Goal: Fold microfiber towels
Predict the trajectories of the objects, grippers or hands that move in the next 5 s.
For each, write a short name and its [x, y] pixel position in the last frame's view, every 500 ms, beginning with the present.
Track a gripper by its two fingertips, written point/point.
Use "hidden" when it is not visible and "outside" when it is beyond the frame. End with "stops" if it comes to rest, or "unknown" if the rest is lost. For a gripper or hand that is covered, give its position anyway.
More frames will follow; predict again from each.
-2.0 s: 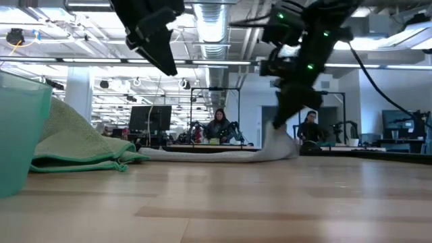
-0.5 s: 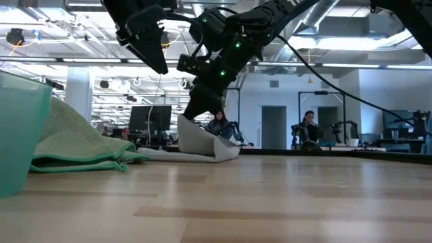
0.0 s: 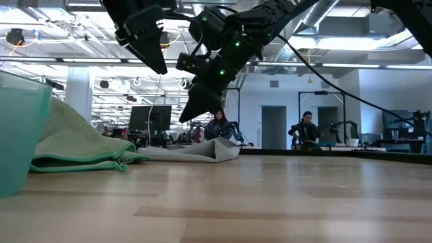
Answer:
gray microfiber towel: [187, 152] [187, 152] [187, 152] [187, 152] [187, 152] [187, 152] [186, 151] [182, 150] [175, 150] [170, 151] [170, 151]
robot's left gripper: [161, 73]/[165, 74] [155, 75]/[159, 76] [161, 111]/[160, 113] [177, 131]/[174, 136] [184, 133]/[183, 140] [182, 145]/[182, 152] [174, 154]/[174, 155] [167, 135]/[167, 135] [154, 143]/[154, 143] [153, 147]/[153, 148] [160, 140]/[155, 147]
robot's right gripper: [181, 121]/[182, 117] [212, 128]/[212, 123] [250, 97]/[247, 96] [259, 68]/[254, 69] stops

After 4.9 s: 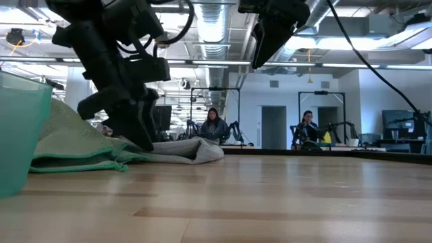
gray microfiber towel: [170, 151] [170, 151] [171, 151] [167, 136] [162, 121] [91, 103] [48, 99] [29, 103] [15, 88] [3, 80] [3, 81]
green microfiber towel: [71, 143] [71, 143] [73, 143] [73, 143] [73, 143] [65, 143] [42, 146] [42, 146] [46, 146] stops
robot's left gripper: [158, 145]/[152, 150] [162, 152]/[155, 161] [157, 158]/[157, 159] [169, 132]/[169, 133] [164, 96]/[164, 96] [88, 67]/[88, 67] outside outside stops
robot's right gripper: [258, 66]/[254, 68] [258, 66]/[254, 68] [259, 67]/[254, 68] [260, 67]/[256, 69] [271, 68]/[265, 70] [275, 31]/[268, 37] [275, 11]/[266, 20] [275, 10]/[267, 20] [275, 10]/[267, 20] [279, 3]/[270, 15] outside/[273, 4]

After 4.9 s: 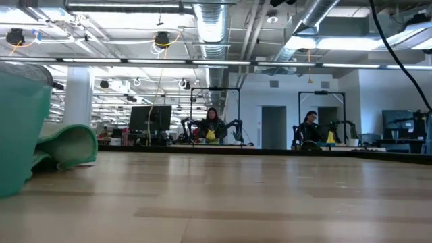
green microfiber towel: [46, 146] [46, 146] [46, 146] [46, 146] [49, 147] [71, 147] [116, 145] [134, 144] stops
robot's left gripper: outside outside outside [45, 78]/[44, 80] [35, 137]/[34, 141] [72, 157]/[74, 162] [132, 152]/[136, 156] [164, 131]/[168, 133] [183, 127]/[181, 132] [186, 141]/[185, 147] [179, 144]/[179, 145]
robot's right gripper: outside/[273, 5] outside/[273, 5] outside/[272, 4] outside/[274, 5] outside/[277, 8] outside/[277, 8] outside/[277, 9] outside/[274, 13] [281, 7]/[269, 20] stops

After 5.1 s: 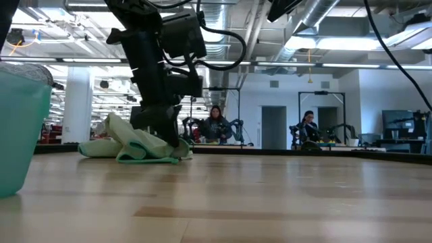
green microfiber towel: [134, 143] [140, 134] [124, 122] [123, 122] [122, 123] [121, 123] [122, 124] [134, 122] [174, 102] [193, 97] [207, 97]
robot's left gripper: [177, 145]/[177, 145] [167, 97]/[167, 97] [127, 69]/[127, 69] [119, 71]/[119, 71] [118, 71]/[118, 71] [117, 72]/[117, 72] [115, 73]/[115, 73] [129, 65]/[129, 65] [145, 41]/[145, 41] [154, 16]/[154, 16] outside
robot's right gripper: [282, 8]/[270, 21] [276, 18]/[263, 28] [213, 86]/[208, 85] [176, 134]/[175, 131] [173, 149]/[174, 145] [171, 166]/[173, 161] [180, 169]/[182, 169] [203, 127]/[203, 127] [234, 83]/[234, 83] [264, 43]/[264, 43] [273, 23]/[274, 23]

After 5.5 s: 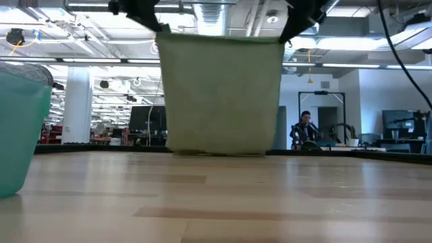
green microfiber towel: [220, 97] [219, 115] [214, 135] [212, 136] [214, 137] [217, 139] [217, 145] [216, 154] stops
robot's left gripper: [159, 32]/[159, 32] [147, 60]/[147, 60] [122, 101]/[122, 101] [141, 97]/[141, 97] [153, 99]/[153, 99] [159, 108]/[159, 108] [168, 107]/[168, 107] [165, 107]/[170, 110] [169, 94]/[175, 99] [165, 62]/[171, 64] [166, 59]/[171, 60]
robot's right gripper: [281, 44]/[281, 44] [294, 75]/[294, 75] [315, 122]/[315, 122] [288, 122]/[288, 122] [280, 121]/[280, 120] [275, 122]/[275, 122] [273, 123]/[275, 121] [270, 125]/[276, 118] [277, 137]/[273, 133] [279, 142]/[272, 137] [278, 152]/[272, 147]

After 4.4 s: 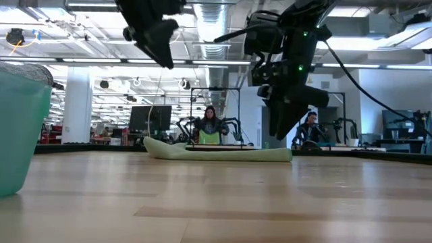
green microfiber towel: [216, 154] [216, 154] [216, 154] [209, 148] [202, 142] [193, 142] [183, 144] [176, 146] stops
robot's left gripper: [165, 66]/[171, 69] [166, 59]/[171, 60] [165, 60]/[170, 61] [164, 60]/[169, 62] [162, 63]/[167, 64] [160, 57]/[165, 56] [158, 54]/[163, 52] [156, 54]/[161, 53] [145, 58]/[148, 58] [137, 87]/[134, 90] [166, 114]/[163, 118]
robot's right gripper: [280, 140]/[271, 135] [280, 149]/[275, 144] [281, 163]/[276, 158] [278, 154]/[277, 153] [227, 114]/[226, 114] [192, 112]/[192, 112] [175, 117]/[175, 117] [171, 122]/[171, 117] [183, 123]/[183, 114] [215, 105]/[214, 102] [226, 95]/[222, 94]

